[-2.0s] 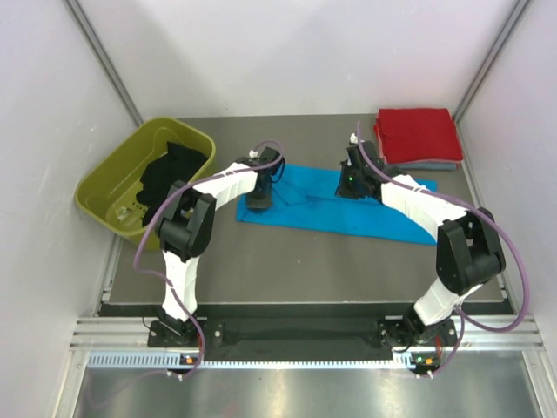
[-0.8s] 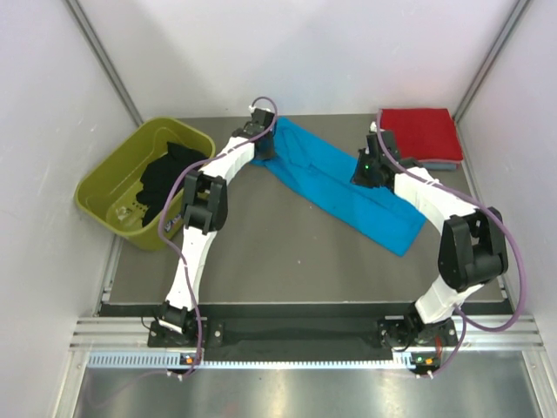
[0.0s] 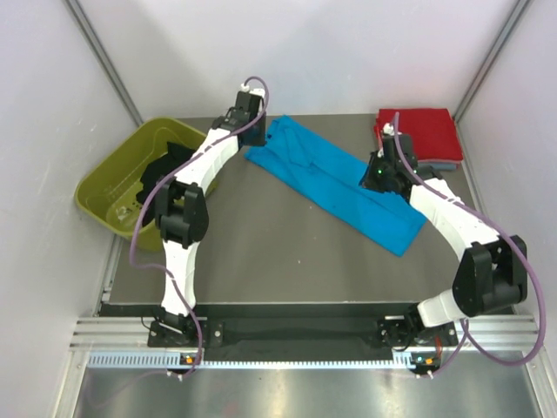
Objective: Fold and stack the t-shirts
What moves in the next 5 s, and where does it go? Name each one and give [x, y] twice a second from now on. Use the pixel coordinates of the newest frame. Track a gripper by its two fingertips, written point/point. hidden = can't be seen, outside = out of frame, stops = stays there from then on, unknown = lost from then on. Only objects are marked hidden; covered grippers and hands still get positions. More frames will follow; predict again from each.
robot's left gripper: [259, 142]/[263, 142] [274, 171]/[280, 170] [261, 157]/[264, 157] [250, 156]/[253, 156] [248, 154]/[251, 154] [252, 150]/[256, 150] [266, 140]/[270, 140] [271, 160]/[276, 160] [265, 167]/[271, 168] [247, 182]/[253, 182] [246, 182]/[252, 182]
robot's right gripper: [362, 184]/[363, 184] [384, 210]/[386, 211] [386, 219]/[388, 219] [410, 231]/[411, 232] [417, 236]/[418, 237] [419, 236]/[422, 237] [394, 232]/[397, 233] [396, 244]/[398, 245] [371, 229]/[377, 228] [368, 238]/[373, 234] [371, 237]/[375, 234]

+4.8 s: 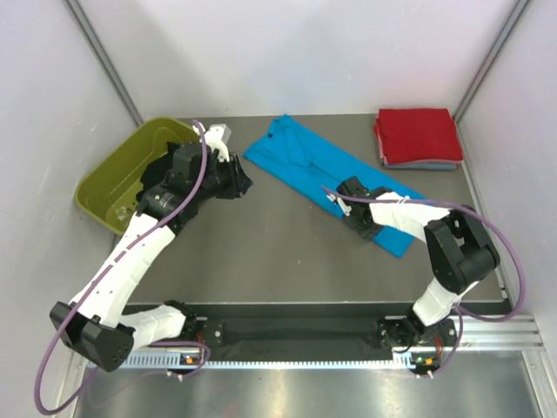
blue t-shirt: [339, 185] [338, 185] [332, 193] [325, 203] [321, 209] [318, 211] [318, 212] [318, 212] [316, 210] [313, 208] [306, 200]
robot's left gripper: [246, 182]/[252, 182] [246, 182]/[252, 182] [243, 181]/[250, 181] [242, 178]/[249, 177] [243, 167]/[249, 166] [246, 172]/[252, 171] [259, 172]/[264, 171] [271, 187]/[276, 186] [274, 184]/[274, 184] [271, 177]/[271, 177] [267, 166]/[267, 166]
robot's right gripper: [370, 237]/[374, 234] [372, 235]/[373, 234] [355, 237]/[355, 237] [333, 259]/[333, 259] [319, 264]/[319, 264] [307, 267]/[307, 266] [304, 248]/[310, 246] [340, 230]/[346, 229] [343, 229]/[348, 228] [344, 224]/[349, 223] [352, 232]/[355, 231]

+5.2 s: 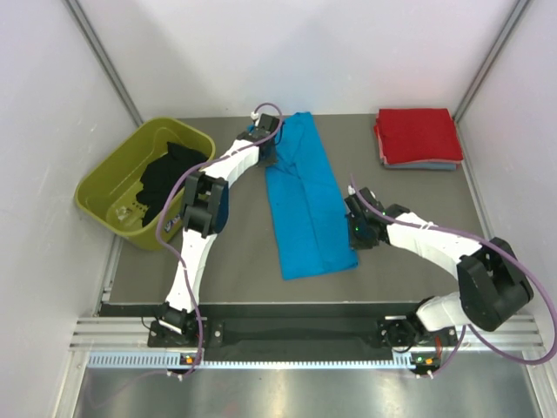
blue t-shirt: [304, 197] [304, 197] [305, 198] [305, 198] [305, 198] [305, 198] [305, 198] [305, 198] [305, 198] [302, 199] [291, 206]
robot's left gripper: [266, 165]/[266, 165] [260, 173]/[266, 173] [274, 202]/[280, 202] [281, 235]/[287, 234] [274, 264]/[282, 263] [281, 271]/[286, 271] [276, 277]/[276, 277] [277, 274]/[285, 273] [282, 278]/[286, 278] [277, 278]/[277, 278] [251, 289]/[254, 288]
robot's right gripper: [353, 246]/[354, 246] [354, 258]/[354, 258] [356, 256]/[356, 256] [357, 266]/[357, 266] [353, 254]/[354, 254] [351, 244]/[352, 244] [352, 247]/[354, 247] [354, 248]/[355, 248] [354, 248]/[356, 248] [352, 249]/[355, 249] [337, 268]/[342, 268]

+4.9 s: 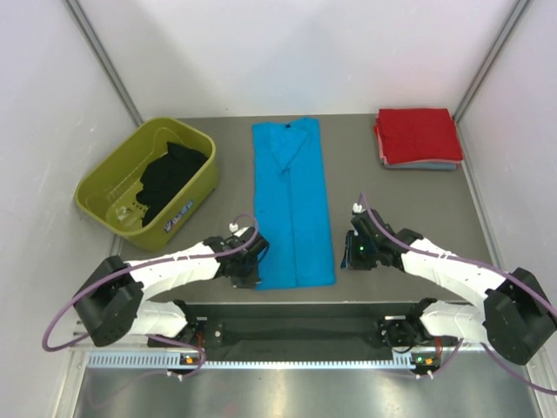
blue t-shirt: [292, 206] [291, 206] [291, 206] [291, 206] [291, 206] [291, 206] [291, 206] [291, 206] [291, 206] [291, 202] [290, 191]
robot's left gripper: [255, 287]/[255, 287] [247, 288]/[256, 286] [251, 284]/[259, 283] [250, 289]/[258, 288] [250, 291]/[257, 289] [249, 289]/[258, 287] [253, 287]/[257, 286] [253, 287]/[256, 286] [255, 288]/[255, 288] [264, 268]/[264, 268] [263, 219]/[263, 219]
robot's right gripper: [342, 266]/[347, 266] [330, 266]/[335, 267] [328, 278]/[332, 279] [328, 280]/[331, 280] [330, 282]/[334, 282] [331, 284]/[331, 284] [331, 284]/[331, 284] [331, 284]/[331, 284] [331, 283]/[331, 283] [327, 263]/[327, 263] [320, 222]/[320, 222]

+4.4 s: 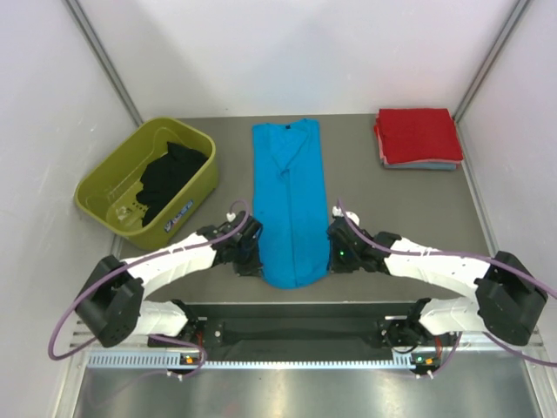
blue t-shirt: [291, 204] [290, 192] [289, 181] [289, 172] stops
robot's left gripper: [262, 274]/[262, 274] [264, 226]/[264, 226] [261, 190]/[261, 190] [261, 173]/[261, 173] [259, 171]/[259, 171] [258, 169]/[258, 169] [253, 165]/[258, 163] [260, 163]/[263, 162] [258, 167]/[261, 166] [263, 173]/[267, 172] [261, 220]/[265, 220]
robot's right gripper: [329, 268]/[329, 268] [320, 228]/[320, 228] [315, 187]/[315, 187] [318, 168]/[318, 168] [319, 162]/[319, 162] [320, 159]/[320, 159] [317, 158]/[323, 157] [320, 166]/[321, 166] [325, 192]/[326, 192] [323, 190]/[323, 190] [327, 210]/[327, 210]

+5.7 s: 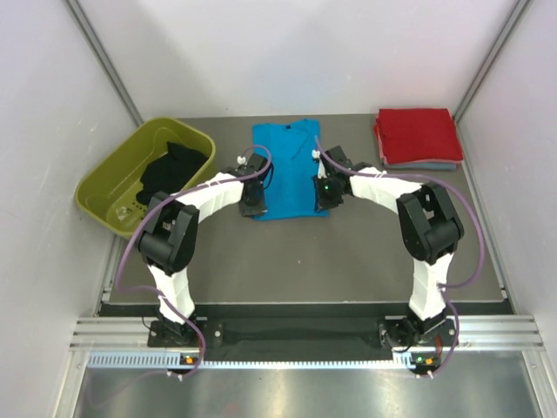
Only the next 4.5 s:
blue t-shirt: [289, 170] [289, 170] [289, 170] [290, 172] [295, 182] [300, 198] [307, 214] [308, 205] [308, 192] [307, 184]
robot's left gripper: [255, 216]/[258, 216] [251, 219]/[256, 218] [245, 213]/[253, 211] [250, 219]/[256, 217] [256, 221]/[256, 221] [266, 257]/[266, 257] [264, 265]/[264, 265] [268, 218]/[268, 218] [269, 164]/[269, 164] [267, 158]/[267, 158]
robot's right gripper: [316, 210]/[316, 210] [321, 210]/[323, 209] [326, 208]/[332, 208] [324, 215]/[329, 215] [329, 217]/[329, 217] [347, 249]/[347, 249] [352, 268]/[352, 268] [356, 226]/[356, 226] [348, 171]/[348, 171] [342, 156]/[342, 156]

